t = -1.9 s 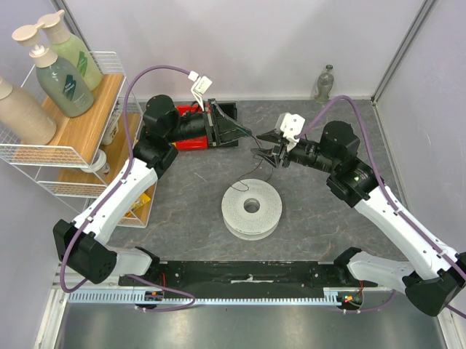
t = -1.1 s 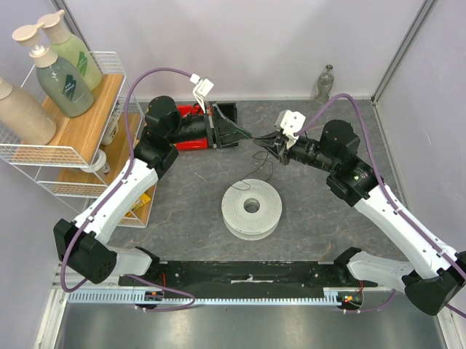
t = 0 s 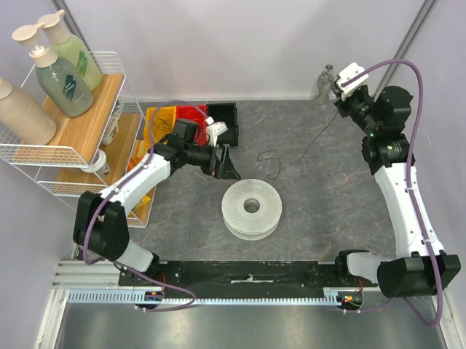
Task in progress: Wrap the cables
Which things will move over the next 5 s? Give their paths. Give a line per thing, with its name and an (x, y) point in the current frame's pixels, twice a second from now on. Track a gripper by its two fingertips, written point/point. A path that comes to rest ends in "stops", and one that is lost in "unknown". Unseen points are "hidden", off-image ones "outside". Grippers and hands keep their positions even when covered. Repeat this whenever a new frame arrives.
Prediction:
white spool: (252, 209) (252, 209) (253, 209) (247, 183) (245, 192) (247, 193) (248, 193) (248, 192) (242, 189) (236, 188) (232, 188)
thin dark cable: (297, 153) (310, 160) (309, 161) (307, 166) (304, 170) (297, 185) (293, 192) (293, 193) (291, 192) (288, 191) (281, 189)
robot's left gripper: (228, 173)/(239, 177) (226, 189)/(238, 192) (236, 196)/(239, 196) (239, 177)/(239, 177) (240, 194)/(240, 194) (240, 199)/(240, 199) (241, 199)/(241, 199) (241, 195)/(240, 201) (233, 183)/(234, 195) (231, 156)/(233, 174) (237, 166)/(236, 180)
robot's right gripper: (332, 85)/(332, 85) (324, 112)/(324, 112) (319, 122)/(319, 122) (319, 136)/(319, 136) (292, 156)/(292, 156) (273, 187)/(273, 187) (262, 192)/(262, 192) (259, 190)/(259, 190) (259, 189)/(259, 189) (258, 185)/(258, 185) (249, 177)/(249, 177)

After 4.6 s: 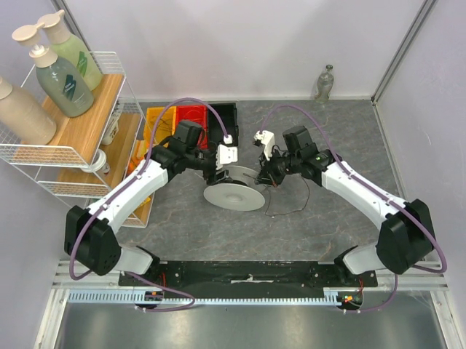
white spool: (234, 188) (232, 188) (229, 192) (228, 193) (227, 193) (225, 192) stops
thin dark cable: (287, 190) (279, 189) (278, 190) (278, 190) (278, 190) (277, 190) (275, 189) (271, 189) stops
robot's left gripper: (232, 162)/(233, 180) (238, 167)/(237, 179) (235, 173)/(234, 184) (232, 174)/(232, 182) stops
robot's right gripper: (255, 182)/(255, 182) (247, 177)/(247, 177) (244, 181)/(244, 181) (242, 183)/(242, 183) (241, 184)/(241, 184) (237, 185)/(237, 185) (238, 184)/(241, 179) (247, 176)/(255, 160) (238, 181)/(240, 169) (237, 183)/(239, 171) (236, 177)/(236, 177)

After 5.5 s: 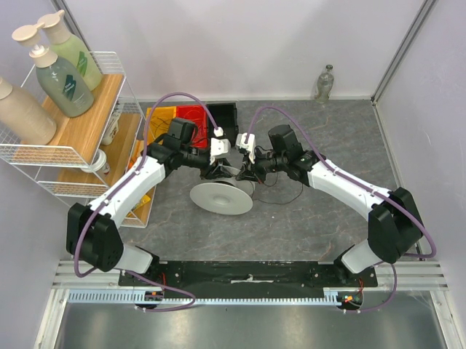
white spool: (223, 190) (223, 190) (224, 190) (226, 189) (222, 180) (219, 173) (217, 178) (216, 180) (216, 181) (220, 178) (226, 152)
thin dark cable: (268, 187) (268, 187) (268, 187) (269, 186) (268, 183) (266, 180) (265, 181) (264, 182) (264, 182) (267, 184) (270, 163)
robot's left gripper: (232, 169)/(232, 176) (234, 172)/(234, 176) (234, 174)/(233, 177) (233, 175)/(233, 175) (229, 161)/(229, 161) (223, 156)/(223, 156) (221, 162)/(221, 162) (221, 163)/(221, 163) (221, 164)/(221, 164) (222, 160)/(222, 160) (219, 132)/(219, 132)
robot's right gripper: (237, 177)/(237, 177) (237, 177)/(237, 177) (237, 178)/(237, 178) (236, 180)/(238, 171) (259, 151)/(273, 134) (271, 168)/(277, 158) (278, 173)/(275, 158) (279, 185)/(270, 174) (280, 187)/(272, 180) (282, 181)/(282, 181) (309, 154)/(309, 154)

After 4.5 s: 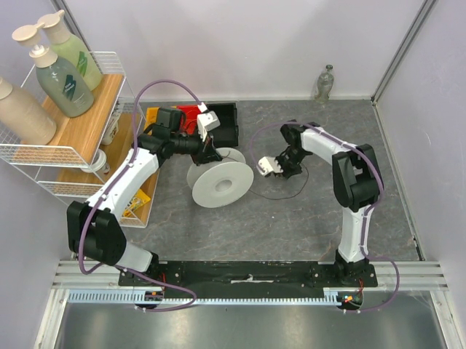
white spool: (220, 178) (226, 149) (223, 103) (221, 107) (229, 115) (233, 104) (237, 115) (240, 127) (246, 135) (230, 142) (228, 148)
thin dark cable: (267, 184) (270, 162) (267, 153) (265, 149) (269, 132) (270, 110) (276, 92) (282, 73) (289, 69) (302, 71) (300, 101)
robot's left gripper: (221, 158)/(221, 158) (218, 128)/(218, 128) (201, 78)/(201, 78) (205, 93)/(205, 93) (215, 102)/(215, 102) (221, 91)/(221, 91) (228, 104)/(228, 104) (236, 108)/(236, 108) (246, 116)/(246, 116) (228, 125)/(228, 125) (222, 130)/(222, 130)
robot's right gripper: (285, 179)/(285, 179) (308, 154)/(308, 154) (309, 149)/(309, 149) (303, 146)/(303, 146) (299, 103)/(299, 103) (289, 72)/(289, 72) (295, 39)/(295, 39) (309, 10)/(309, 10) outside outside (355, 43)/(355, 43)

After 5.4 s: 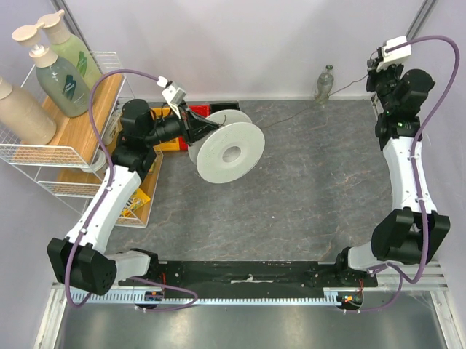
white spool: (226, 146) (226, 114) (219, 80) (218, 72) (229, 76) (240, 80) (250, 93) (261, 117) (266, 134) (264, 140) (259, 129)
thin dark cable: (303, 110) (293, 102) (288, 95) (280, 115) (274, 130) (268, 129) (261, 130) (267, 113) (278, 100) (294, 96) (289, 102)
dark green pump bottle: (60, 78) (60, 78) (57, 77) (51, 78) stops
robot's left gripper: (217, 124)/(217, 124) (210, 92)/(210, 92) (194, 65)/(194, 65) (190, 62)/(190, 62) (209, 69)/(209, 69) (222, 68)/(222, 68) (237, 78)/(237, 78) (256, 90)/(256, 90) (262, 115)/(262, 115) (255, 121)/(255, 121) (247, 108)/(247, 108)
robot's right gripper: (370, 61)/(370, 61) (359, 87)/(359, 87) (343, 110)/(343, 110) (317, 134)/(317, 134) (306, 151)/(306, 151) (284, 163)/(284, 163) (264, 160)/(264, 160) (258, 112)/(258, 112) (276, 76)/(276, 76) (313, 59)/(313, 59) (325, 75)/(325, 75)

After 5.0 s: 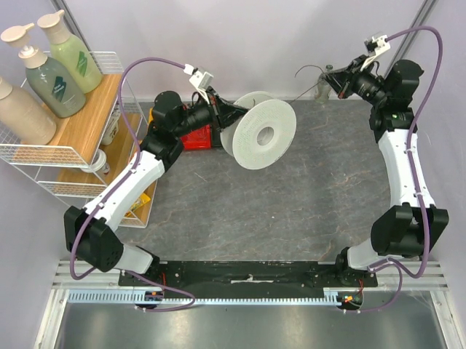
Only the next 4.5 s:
white spool: (258, 130) (266, 113) (270, 109) (262, 138) (248, 158) (253, 151) (263, 128) (266, 119) (265, 114) (263, 101)
thin dark cable: (289, 102) (291, 98) (289, 106) (276, 128) (263, 154) (268, 164) (276, 143) (279, 134) (279, 130) (279, 125)
robot's left gripper: (247, 109)/(247, 109) (249, 91)/(249, 91) (256, 75)/(256, 75) (256, 120)/(256, 120) (248, 145)/(248, 145) (253, 131)/(253, 131) (258, 103)/(258, 103) (259, 95)/(259, 95) (260, 94)/(260, 94) (254, 79)/(254, 79)
robot's right gripper: (325, 74)/(325, 74) (326, 91)/(326, 91) (314, 116)/(314, 116) (311, 128)/(311, 128) (305, 139)/(309, 137) (303, 144)/(313, 139) (306, 143)/(319, 133) (300, 136)/(309, 134) (289, 145)/(294, 143) (292, 144)/(292, 144)

